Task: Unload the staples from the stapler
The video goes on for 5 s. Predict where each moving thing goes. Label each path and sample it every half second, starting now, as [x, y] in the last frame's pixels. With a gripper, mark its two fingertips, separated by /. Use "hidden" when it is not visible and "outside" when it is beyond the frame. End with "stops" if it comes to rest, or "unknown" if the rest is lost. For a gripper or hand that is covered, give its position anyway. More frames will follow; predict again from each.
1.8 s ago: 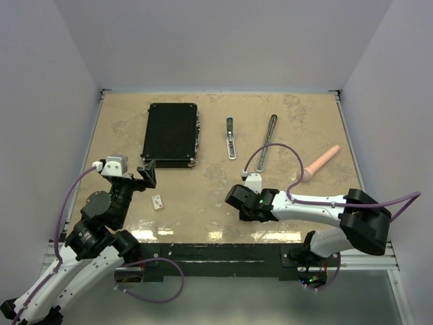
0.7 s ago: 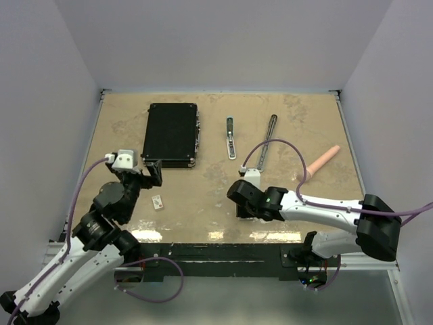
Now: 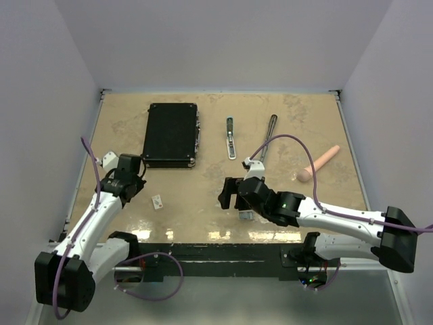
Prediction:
small white staple box: [158, 202] [158, 202] [162, 201] [166, 200] [170, 200] stops
small grey tray of staples: [246, 216] [246, 216] [246, 216] [246, 216] [246, 216] [246, 216] hidden hidden [222, 212] stops
robot's left gripper: [136, 185]/[136, 185] [140, 201]/[140, 201] [145, 205]/[145, 205] [151, 204]/[151, 204] [170, 208]/[170, 208] [162, 203]/[162, 203] [164, 170]/[164, 170] [149, 165]/[165, 163] [141, 165]/[159, 162] stops
robot's right gripper: [219, 197]/[241, 196] [222, 194]/[244, 192] [224, 195]/[246, 193] [234, 195]/[257, 196] [239, 204]/[260, 206] [238, 210]/[255, 212] [239, 215]/[252, 217] [231, 215]/[243, 217] [215, 221]/[226, 222] [217, 222]/[231, 221] [217, 214]/[233, 208]

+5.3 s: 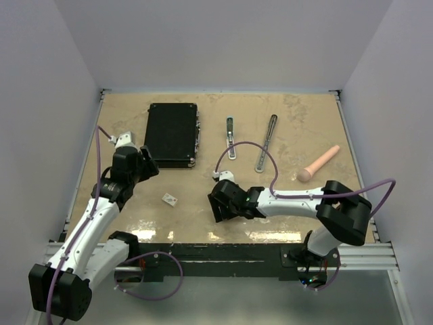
robot's left gripper: [142, 169]/[156, 164] [142, 178]/[152, 173] [142, 179]/[150, 174] [143, 186]/[150, 181] [147, 188]/[152, 184] [150, 191]/[155, 187] [152, 192]/[156, 189] [152, 192]/[157, 189] [151, 192]/[156, 189] [153, 195]/[158, 191] [154, 195]/[158, 192]
robot's right gripper: [215, 216]/[230, 210] [212, 217]/[225, 210] [213, 214]/[225, 209] [213, 217]/[223, 213] [215, 215]/[222, 213] [196, 210]/[202, 207] [186, 216]/[195, 209] [190, 216]/[197, 211] [187, 216]/[192, 212] [180, 214]/[186, 209] [183, 211]/[188, 206]

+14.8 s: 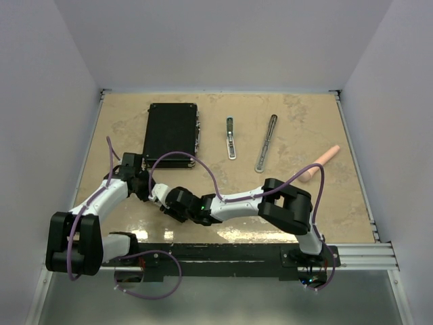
robot's left gripper: [157, 196]/[162, 193] [156, 197]/[162, 193] [157, 197]/[162, 194] [157, 197]/[162, 194] [157, 197]/[162, 193] [157, 197]/[162, 194] [149, 194]/[156, 189] [152, 195]/[154, 194] [156, 198]/[157, 197] [157, 196]/[157, 196] [146, 183]/[148, 182]
robot's right gripper: [174, 212]/[177, 206] [174, 213]/[176, 207] [173, 213]/[176, 207] [174, 210]/[177, 205] [173, 213]/[175, 207] [173, 212]/[176, 206] [174, 216]/[180, 204] [180, 214]/[186, 202] [180, 213]/[187, 202] [174, 211]/[181, 200] [174, 211]/[181, 200]

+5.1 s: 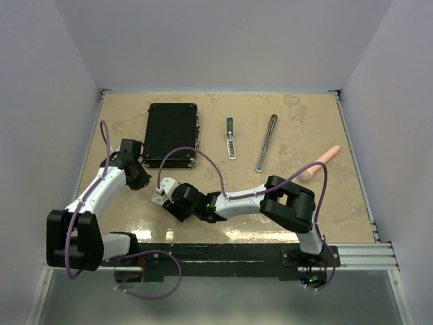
robot's left gripper: [144, 185]/[145, 184] [149, 195]/[149, 195] [154, 193]/[154, 193] [156, 194]/[156, 194] [157, 197]/[157, 197] [154, 201]/[154, 201] [151, 202]/[151, 202] [154, 203]/[154, 203] [142, 195]/[142, 195] [137, 162]/[151, 159] [136, 150]/[158, 156]
robot's right gripper: [174, 211]/[181, 200] [177, 211]/[184, 200] [176, 209]/[183, 199] [173, 206]/[180, 196] [171, 205]/[179, 196] [173, 199]/[183, 191] [175, 198]/[184, 191] [170, 198]/[179, 191] [181, 191]/[192, 186] [184, 178]/[205, 169] [232, 151]/[255, 146]

